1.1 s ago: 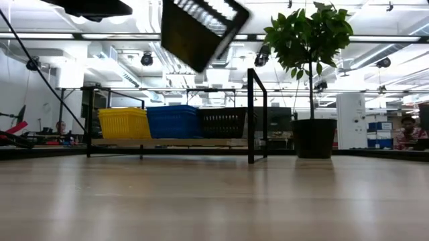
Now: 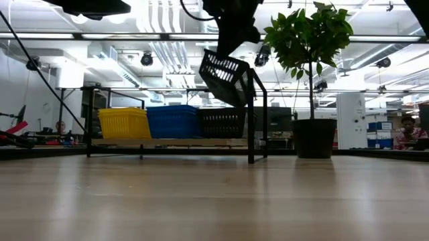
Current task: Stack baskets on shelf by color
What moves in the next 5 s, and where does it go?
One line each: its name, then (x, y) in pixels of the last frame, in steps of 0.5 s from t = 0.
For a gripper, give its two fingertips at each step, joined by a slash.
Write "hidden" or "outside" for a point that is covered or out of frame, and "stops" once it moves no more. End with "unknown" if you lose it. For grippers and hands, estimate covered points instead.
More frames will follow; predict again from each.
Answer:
black plastic basket: (227, 78) (227, 94) (227, 110) (226, 118) stops
robot's left gripper: (129, 7)/(129, 7) (130, 8)/(130, 8) (130, 9)/(129, 9) (129, 10)/(129, 10) outside outside (80, 3)/(80, 3) stops
robot's right gripper: (218, 63)/(219, 63) (227, 81)/(227, 81) (224, 86)/(224, 86) (221, 81)/(226, 83) (201, 7)/(201, 9) (273, 13)/(273, 13) (315, 25)/(315, 25) (349, 7)/(349, 7) (346, 18)/(346, 18) stops

